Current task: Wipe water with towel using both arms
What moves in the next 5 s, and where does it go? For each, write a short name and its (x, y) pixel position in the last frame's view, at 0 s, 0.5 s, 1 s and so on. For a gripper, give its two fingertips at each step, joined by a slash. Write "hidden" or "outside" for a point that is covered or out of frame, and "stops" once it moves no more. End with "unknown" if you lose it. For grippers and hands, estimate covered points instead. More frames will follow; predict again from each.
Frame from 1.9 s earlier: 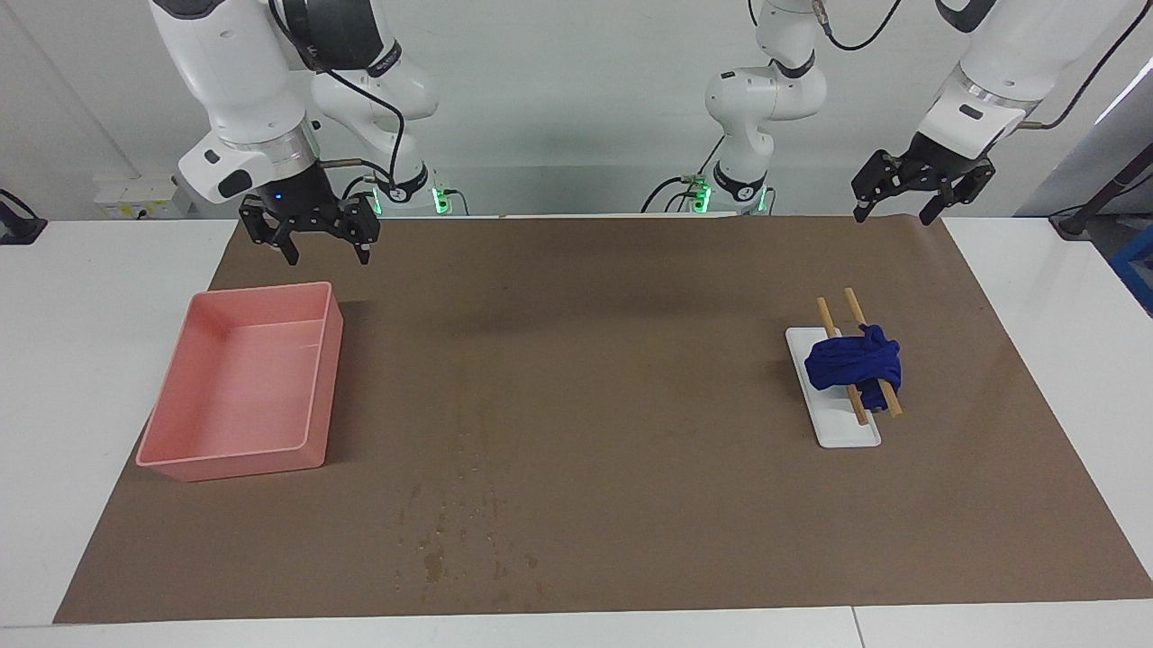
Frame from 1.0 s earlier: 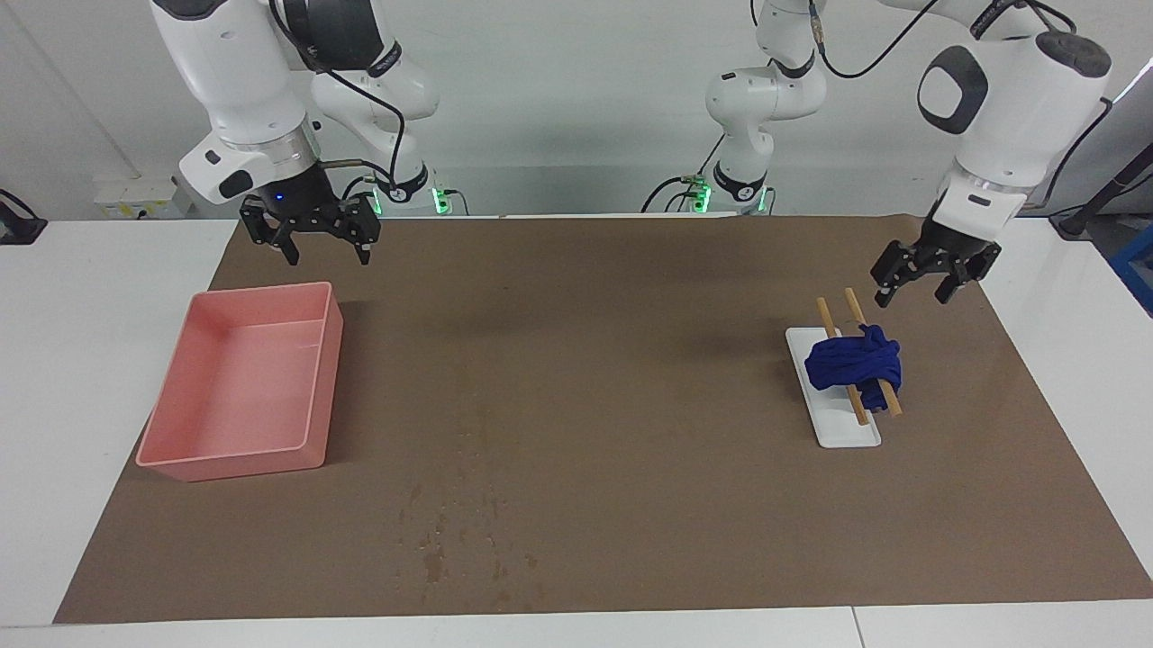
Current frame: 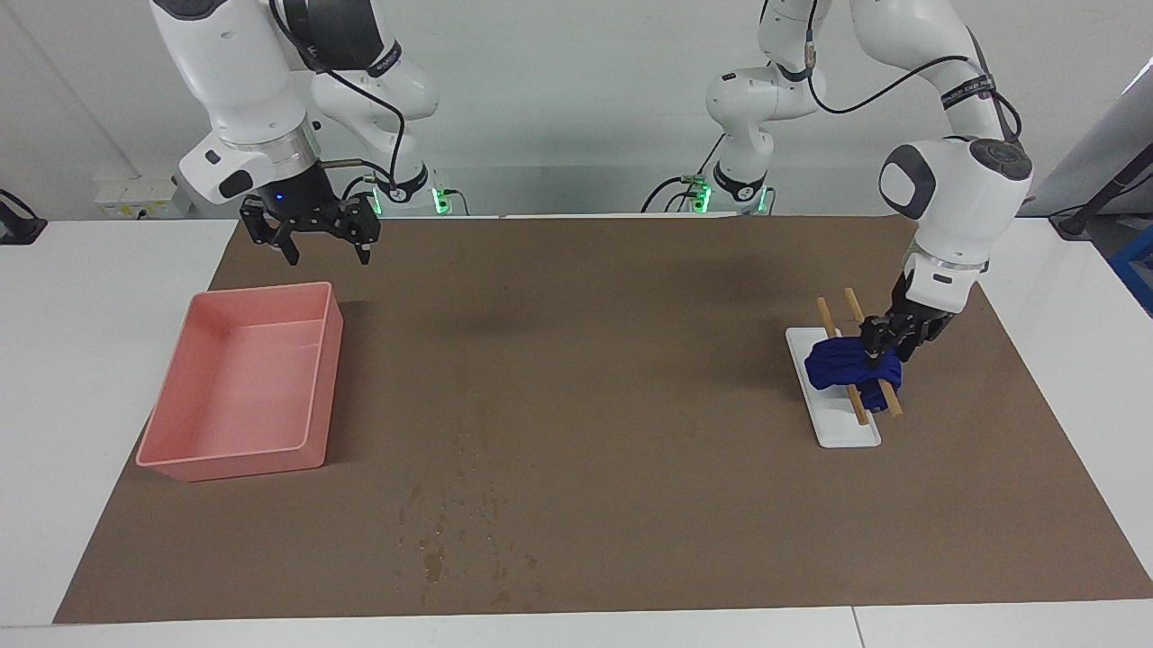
dark blue towel: (854, 364) (855, 364) (852, 348) (730, 329) (617, 307) (574, 299) (541, 291) (507, 279) (496, 277) stops
robot's left gripper: (875, 366)/(905, 358) (888, 362)/(894, 361) (881, 339)/(884, 337) (769, 313)/(768, 309) (637, 284)/(635, 279) (594, 279)/(592, 274) (569, 272)/(566, 268) (517, 245)/(514, 241) (508, 243)/(506, 239) (509, 243)/(507, 239) (519, 248)/(506, 229)
robot's right gripper: (299, 260)/(364, 260) (299, 260)/(365, 260) (299, 260)/(365, 260) (300, 260)/(365, 260) (320, 259)/(382, 257) (380, 253)/(426, 260) (437, 254)/(452, 276) (498, 255)/(508, 281) (500, 259)/(509, 283) (506, 273)/(509, 279) (507, 274)/(509, 279)

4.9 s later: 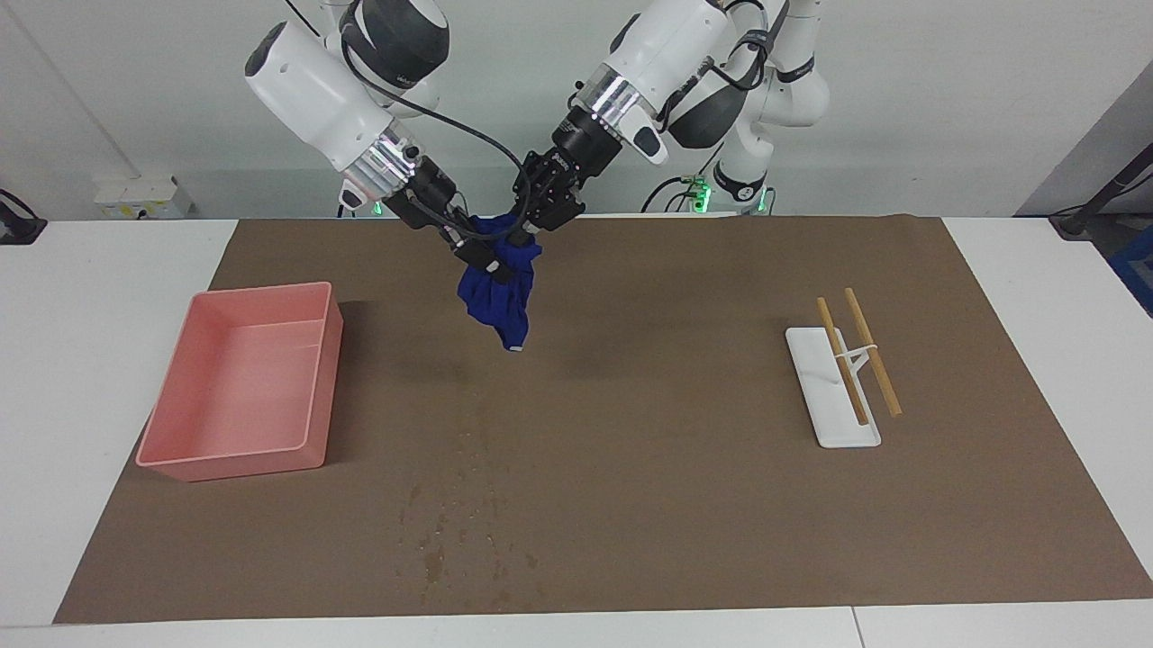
dark blue towel: (499, 279) (494, 271) (479, 269) (458, 278) (450, 313) (452, 347) (454, 372) (460, 407) (467, 439) (472, 452) (472, 433)
robot's left gripper: (512, 245)/(505, 234) (584, 277)/(558, 247) (686, 323)/(672, 295) (760, 321)/(779, 298) (805, 294)/(857, 282) (853, 230)/(915, 230) stops
robot's right gripper: (507, 274)/(509, 279) (510, 270)/(514, 274) (484, 253)/(492, 254) (459, 256)/(468, 255) (450, 295)/(459, 292) (456, 335)/(465, 333) (455, 364)/(464, 362) (460, 395)/(469, 393) (470, 431)/(480, 429) (474, 444)/(484, 442) (472, 416)/(482, 414)

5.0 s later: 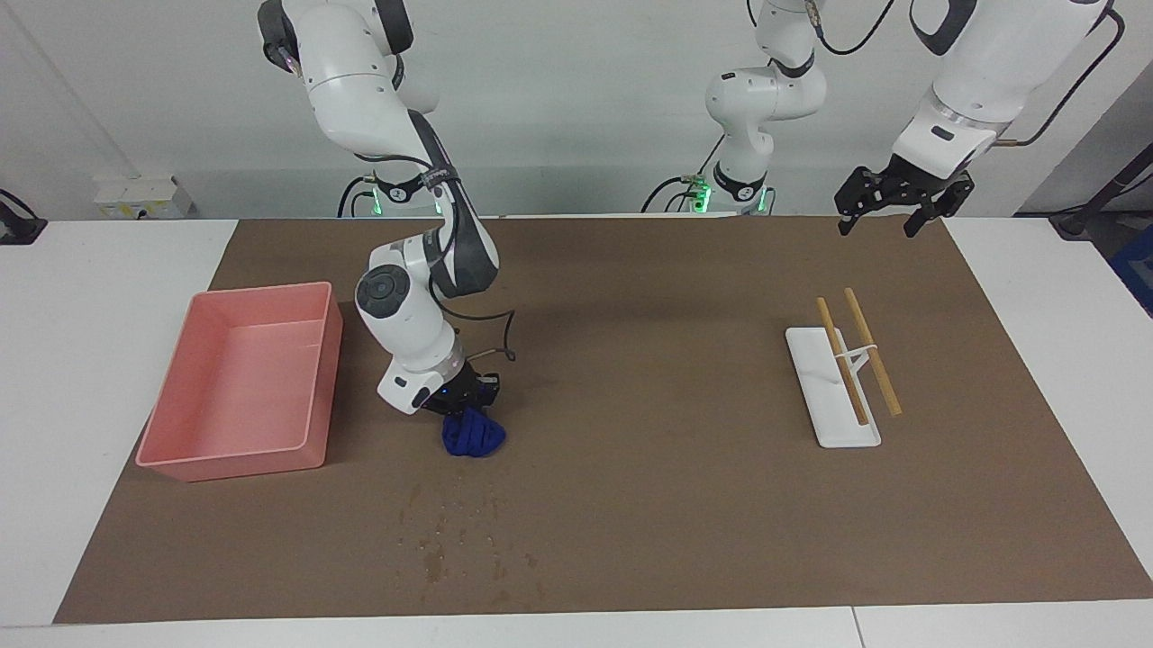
dark blue towel: (472, 434) (459, 401) (448, 363) (444, 350) (445, 374) (448, 408) (445, 439) (434, 452) (400, 417) (336, 347) (242, 307)
robot's right gripper: (472, 417)/(482, 415) (459, 387)/(468, 385) (445, 339)/(455, 338) (445, 320)/(455, 319) (448, 357)/(457, 356) (451, 394)/(460, 393) (452, 430)/(462, 428) (435, 444)/(446, 441) (407, 413)/(418, 410) (329, 318)/(341, 315) (213, 274)/(226, 270)

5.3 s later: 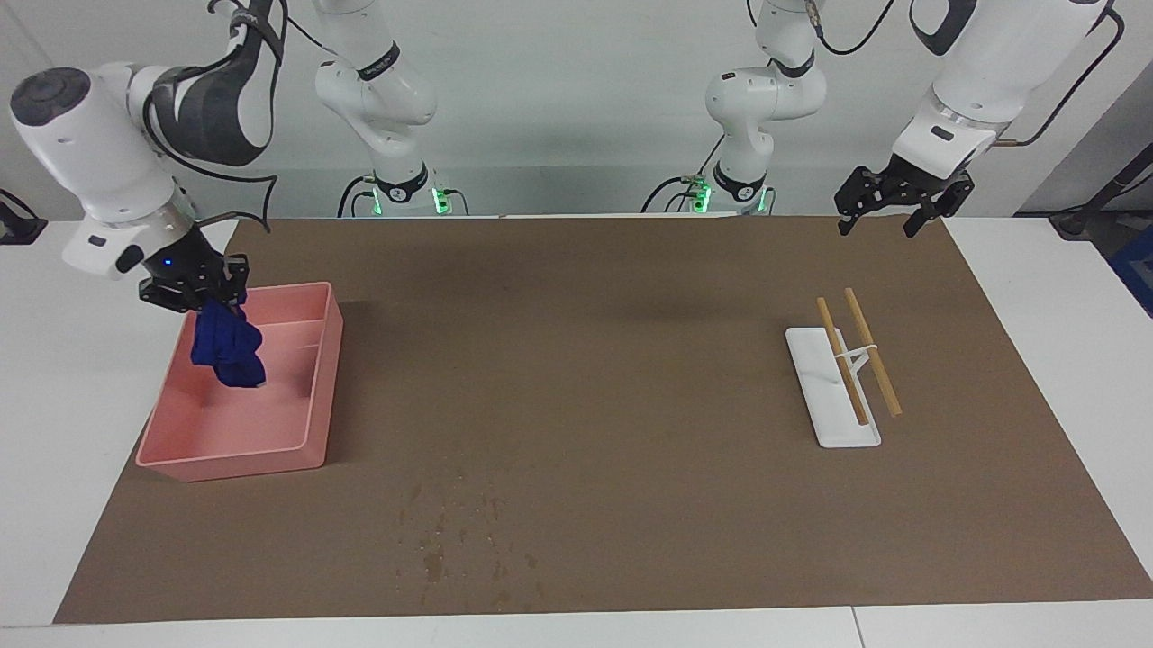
dark blue towel: (227, 344) (260, 368) (276, 380) stops
robot's right gripper: (221, 319)/(233, 315) (233, 338)/(260, 330) (202, 326)/(266, 307) (198, 235)/(270, 217) (238, 210)/(309, 197) (240, 215)/(311, 204) (255, 226)/(326, 213) (236, 246)/(309, 231) (249, 239)/(320, 224) stops

